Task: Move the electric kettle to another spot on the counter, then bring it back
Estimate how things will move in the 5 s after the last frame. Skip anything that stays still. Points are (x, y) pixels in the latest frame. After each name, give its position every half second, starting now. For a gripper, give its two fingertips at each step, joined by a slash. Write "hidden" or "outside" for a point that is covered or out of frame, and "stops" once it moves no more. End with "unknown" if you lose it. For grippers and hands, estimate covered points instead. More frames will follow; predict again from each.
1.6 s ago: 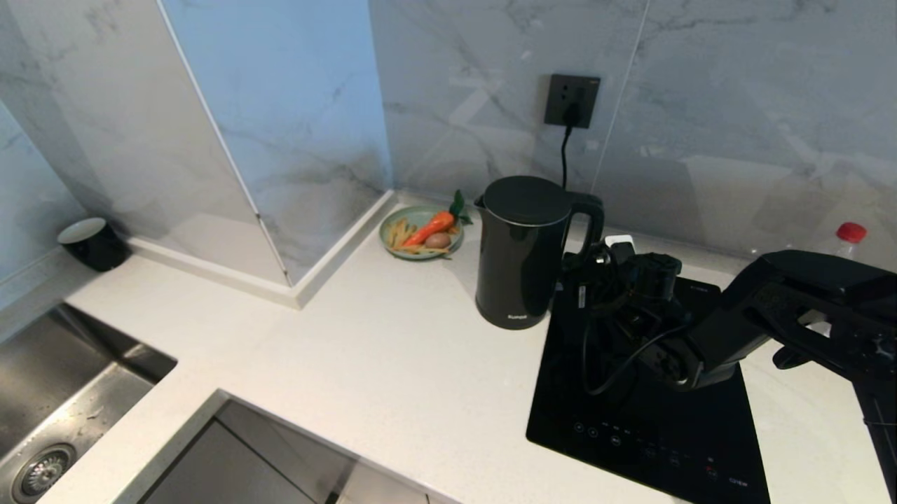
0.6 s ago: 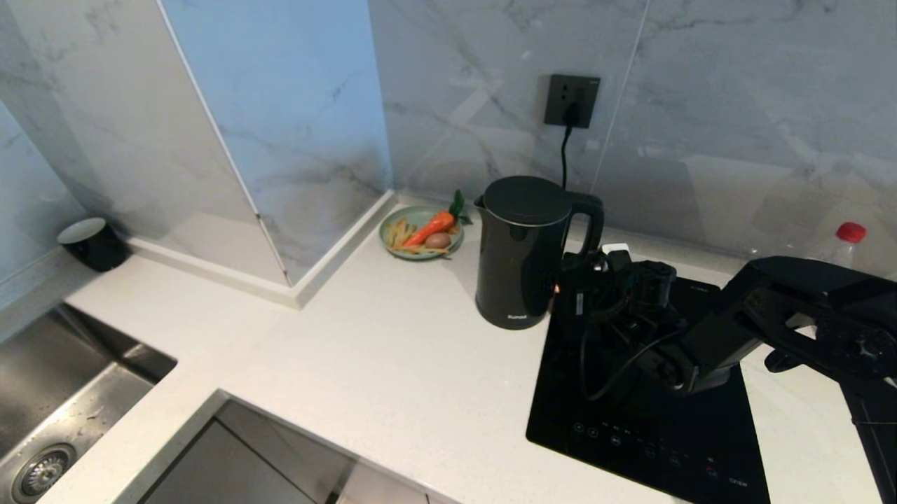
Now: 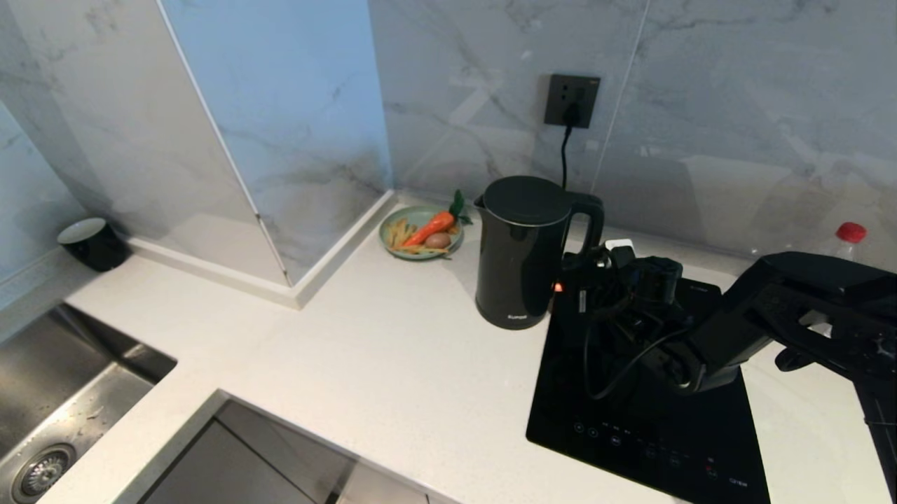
robot's right gripper: (608, 277)/(609, 277) (601, 295)/(602, 295) (609, 296)/(610, 296) (612, 296)/(614, 295) (610, 289)/(612, 289) (609, 283)/(611, 283) (610, 285)/(611, 285) (604, 308)/(605, 308) (602, 323)/(603, 323) (634, 289)/(636, 288) (659, 254)/(662, 253)

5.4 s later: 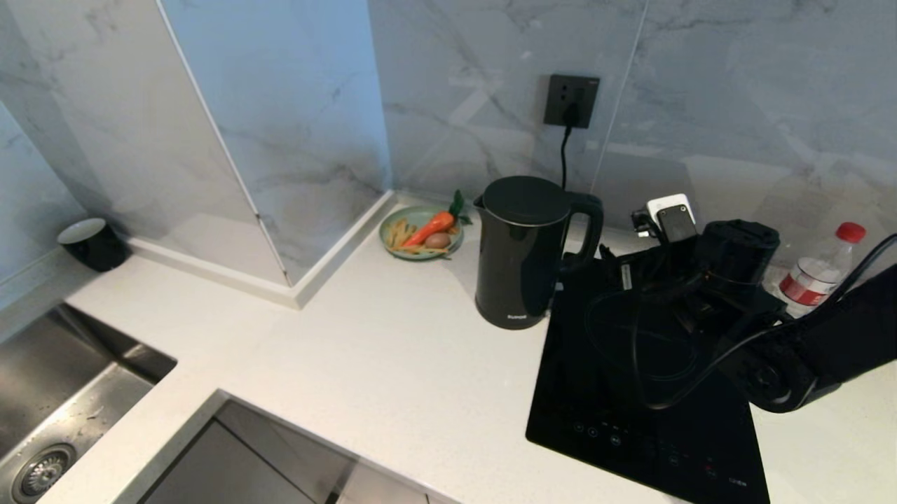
robot's right gripper: (655, 238)/(657, 238) (640, 238)/(642, 238) (634, 240)/(636, 239) (629, 237)/(631, 237) (620, 222)/(621, 222) (612, 215)/(614, 214) (609, 212)/(611, 212) (608, 213)/(610, 212) (609, 210)/(611, 210) (612, 208)/(614, 207) (615, 201)/(617, 201)

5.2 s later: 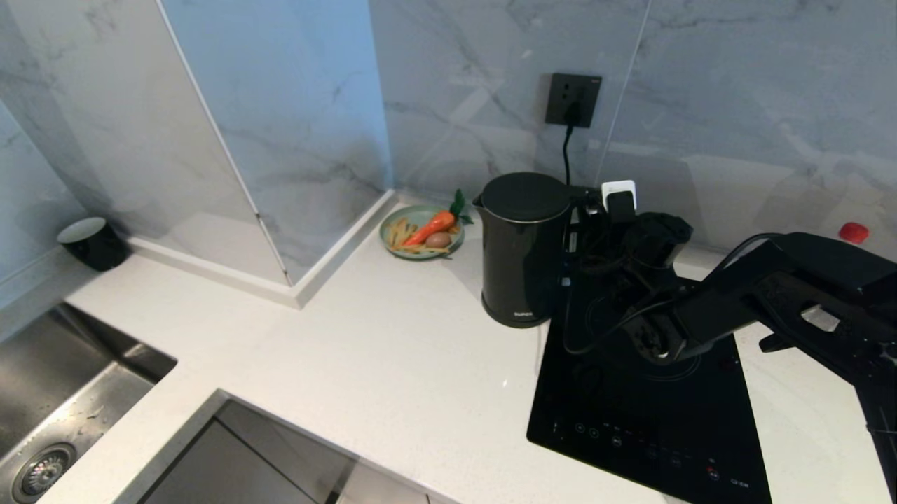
black electric kettle: (534, 245) (535, 240) (543, 232) (552, 224) (562, 217) (580, 216) (599, 216) (618, 224) (631, 240) (636, 248) (643, 263)
robot's right gripper: (615, 200)/(617, 200) (612, 192)/(614, 192) (613, 184)/(615, 183) (624, 163)/(626, 163) (657, 161)/(659, 161) (691, 150)/(693, 150) (700, 146)/(702, 146) (713, 163)/(716, 163) (735, 175)/(738, 175) stops

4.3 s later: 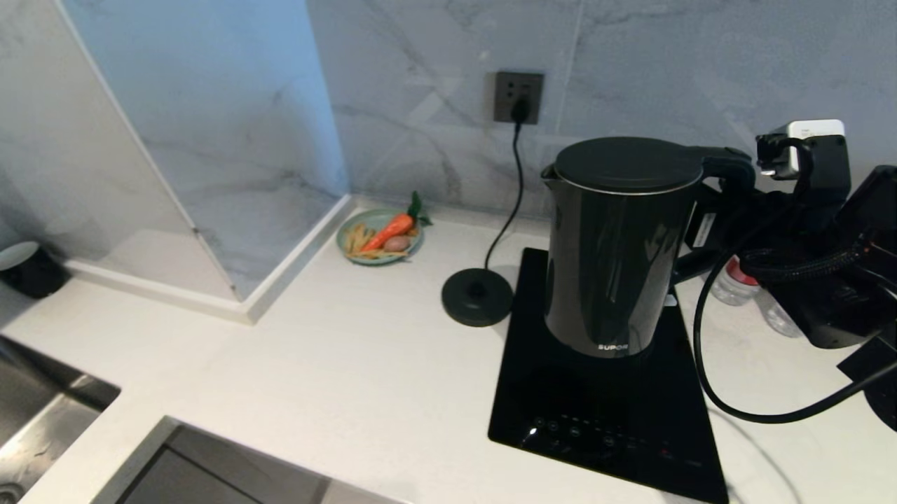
black electric kettle: (634, 244) (641, 258) (648, 272) (687, 300) (748, 320) (776, 316) (764, 309) (758, 308) stops
robot's right gripper: (740, 177)/(744, 177) (744, 175)/(747, 174) (744, 200)/(747, 200) (795, 239)/(798, 239) (869, 272)/(873, 272) outside (886, 265)/(889, 265) (864, 294)/(867, 294) (865, 306)/(868, 306) (866, 309)/(869, 309) (866, 314)/(869, 314)

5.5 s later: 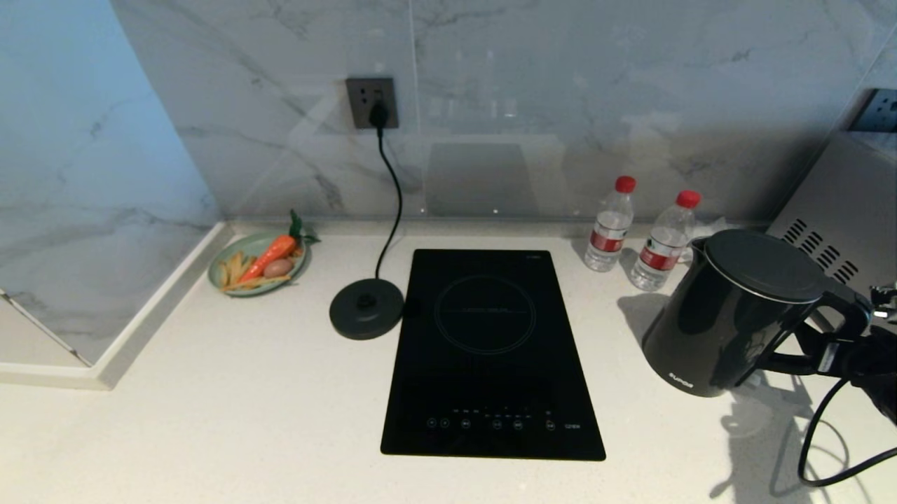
black electric kettle: (744, 311) (743, 311) (742, 310) (734, 309) (723, 306) stops
robot's right gripper: (856, 323)/(860, 323) (858, 326)/(861, 326) (861, 327)/(865, 327) (850, 324)/(853, 324) (836, 328)/(839, 328) (829, 333)/(832, 333) (820, 347)/(824, 347) (838, 334)/(841, 334) (885, 322)/(890, 322) outside outside

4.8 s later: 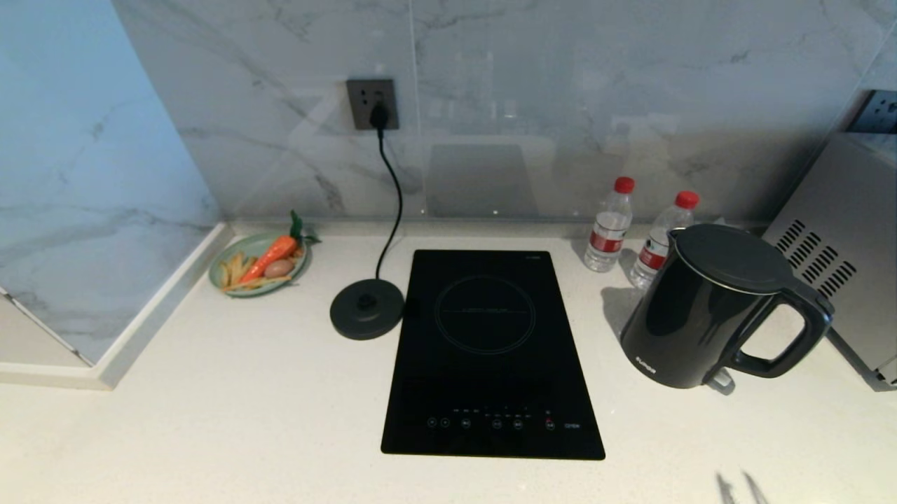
black electric kettle: (718, 305) (718, 305) (718, 305) (718, 305) (718, 305) (718, 305) (718, 305) (718, 305) (714, 307) (699, 316) (685, 324)

